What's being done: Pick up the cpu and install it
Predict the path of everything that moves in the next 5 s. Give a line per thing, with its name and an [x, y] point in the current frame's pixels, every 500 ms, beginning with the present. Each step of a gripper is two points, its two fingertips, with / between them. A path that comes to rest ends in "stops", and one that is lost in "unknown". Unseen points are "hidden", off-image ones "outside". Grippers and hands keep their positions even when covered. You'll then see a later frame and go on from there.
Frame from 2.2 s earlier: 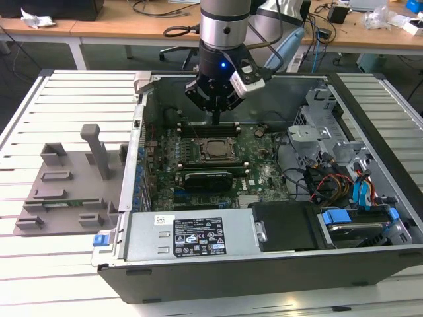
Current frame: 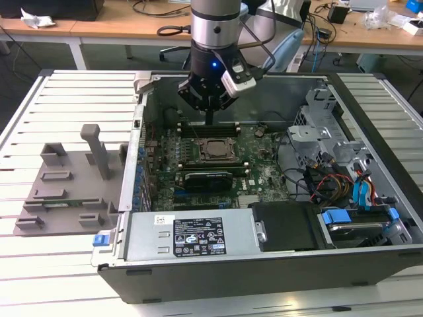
gripper: [208, 124]/[208, 124] [208, 123]/[207, 123] [207, 123]/[206, 123] [206, 123]/[206, 123] [205, 124]/[205, 124] [205, 124]/[205, 124] [205, 125]/[205, 125] [205, 126]/[205, 126] [205, 126]/[205, 127] [205, 128]/[205, 128] [198, 127]/[197, 127]

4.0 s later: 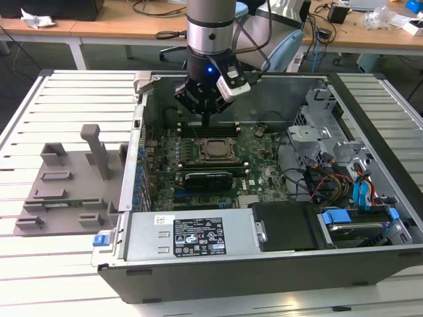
metal CPU socket lever: [194, 129] [194, 129] [194, 129] [194, 129] [194, 129] [195, 129] [196, 129] [199, 128] [202, 129] [205, 130] [209, 131]
gripper: [205, 126]/[205, 127] [205, 128]/[205, 128] [198, 127]/[197, 127] [186, 127]/[186, 127] [181, 125]/[181, 125] [182, 124]/[182, 124] [190, 124]/[189, 124] [195, 124]/[194, 124] [198, 124]/[197, 124] [201, 124]/[201, 124] [202, 124]/[201, 124]

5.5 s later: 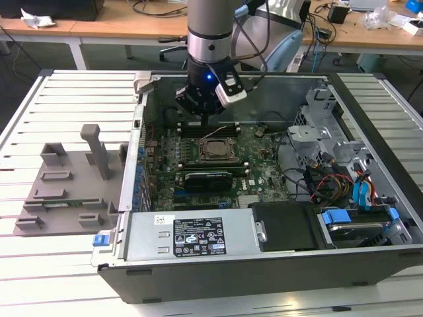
gripper: [203, 126]/[203, 126] [205, 128]/[205, 128] [205, 131]/[205, 131] [205, 131]/[205, 131] [205, 132]/[205, 132] [207, 134]/[207, 134] [211, 135]/[210, 135] [214, 136]/[213, 136] [216, 137]/[216, 137] stops

